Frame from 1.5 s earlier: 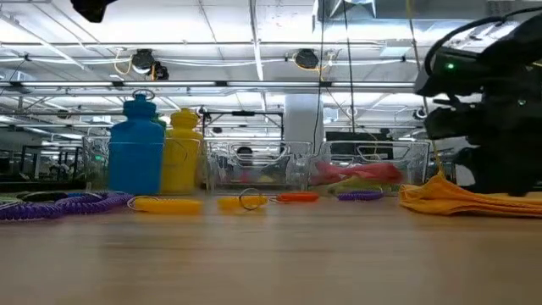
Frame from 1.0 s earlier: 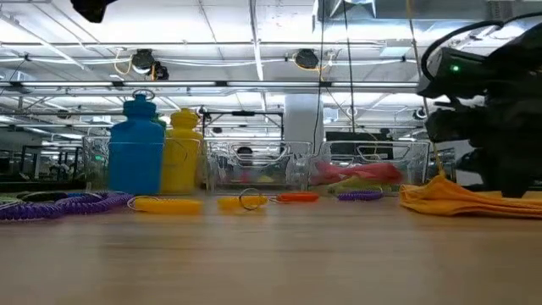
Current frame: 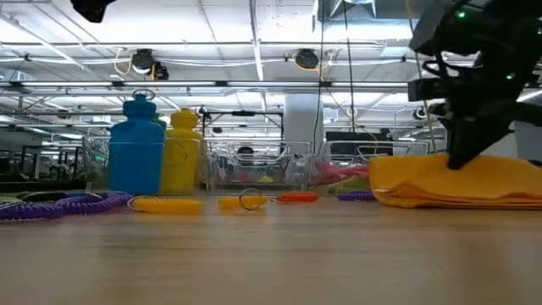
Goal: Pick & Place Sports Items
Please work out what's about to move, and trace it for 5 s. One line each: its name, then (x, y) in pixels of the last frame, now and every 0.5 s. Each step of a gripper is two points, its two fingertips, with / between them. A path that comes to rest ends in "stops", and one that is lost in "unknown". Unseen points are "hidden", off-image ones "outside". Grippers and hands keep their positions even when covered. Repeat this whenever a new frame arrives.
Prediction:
orange cloth: (462, 182) (451, 179) (440, 176) (434, 174) (444, 178) (454, 183) (461, 187) (458, 193) stops
right gripper: (453, 168)/(456, 164) (442, 162)/(447, 157) (432, 157)/(437, 150) (430, 156)/(434, 147) (461, 171)/(457, 159) (492, 186)/(481, 170) (506, 187)/(490, 168) (451, 131)/(442, 110) (492, 150)/(464, 137) (526, 176)/(490, 170) (523, 174)/(507, 171)

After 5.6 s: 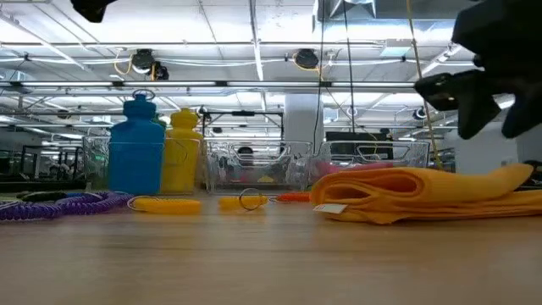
orange cloth: (428, 196) (428, 196) (430, 196) (440, 193) (424, 176) (371, 112) (354, 82) (355, 122) (357, 149) (358, 158) (359, 159)
right gripper: (507, 136)/(465, 137) (480, 160)/(425, 158) (463, 181)/(401, 176) (486, 185)/(435, 178) (468, 166)/(450, 159) (373, 97)/(379, 91) (344, 69)/(348, 65) (342, 109)/(346, 106) (347, 139)/(351, 137) (348, 151)/(352, 149) (355, 154)/(340, 150)

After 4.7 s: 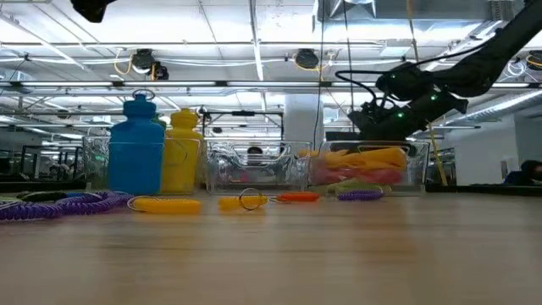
purple coil keychain: (86, 204) (86, 204) (86, 204) (86, 204) (86, 204) (86, 204) (86, 204) (86, 204) (86, 204) (91, 204) (113, 201)
right gripper: (347, 153)/(351, 151) (361, 155)/(332, 150) (366, 110)/(355, 101) (376, 74)/(377, 62) (407, 76)/(400, 61) (437, 77)/(423, 60) (440, 77)/(428, 61) (443, 69)/(433, 55) (452, 63)/(442, 50) (459, 56)/(447, 45) (444, 79)/(428, 66)

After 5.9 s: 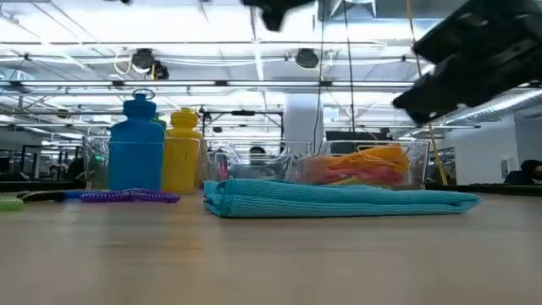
teal cloth: (335, 200) (347, 200) (402, 201) (474, 203) (474, 203) (474, 203) (489, 201) (506, 197) (495, 193) (485, 189) (478, 187)
purple coil keychain: hidden hidden hidden (379, 204) (379, 204) (379, 204) (404, 205) (430, 204) (408, 203) (386, 201) (373, 200)
left gripper: outside outside (233, 46)/(231, 43) (233, 52)/(232, 49) (233, 56)/(231, 53) (233, 56)/(231, 53) (233, 57)/(231, 53) stops
right gripper: (418, 122)/(394, 103) (421, 165)/(399, 154) (469, 190)/(452, 181) (533, 169)/(516, 166) (532, 161)/(515, 165) (540, 193)/(537, 189) (540, 192)/(537, 188) (535, 185)/(529, 182) (517, 183)/(511, 179) (499, 180)/(493, 176) (490, 182)/(485, 177)

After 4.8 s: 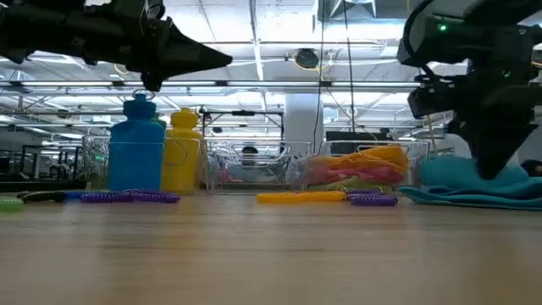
right gripper: (488, 179)/(483, 174) (506, 169)/(489, 169) (536, 142)/(496, 152) (539, 143)/(515, 150) (540, 149)/(534, 152) (540, 170)/(535, 170) (528, 149)/(502, 158) (518, 161)/(489, 166) (520, 187)/(497, 183) (521, 193)/(500, 188) (499, 183)/(494, 178)

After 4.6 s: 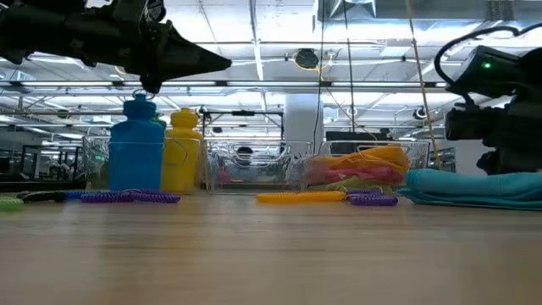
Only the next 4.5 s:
teal cloth: (481, 190) (478, 186) (442, 173) (357, 99) (352, 112) (359, 141) (360, 149) (355, 154) (356, 152) (358, 149)
purple coil keychain: (373, 200) (373, 200) (364, 200) stops
right gripper: (521, 193)/(500, 188) (494, 180)/(492, 175) (439, 158)/(443, 152) (365, 85)/(370, 80) (364, 98)/(368, 95) (367, 131)/(371, 127) (371, 143)/(374, 140) (367, 148)/(362, 143) (359, 129)/(353, 122) (351, 106)/(346, 95)

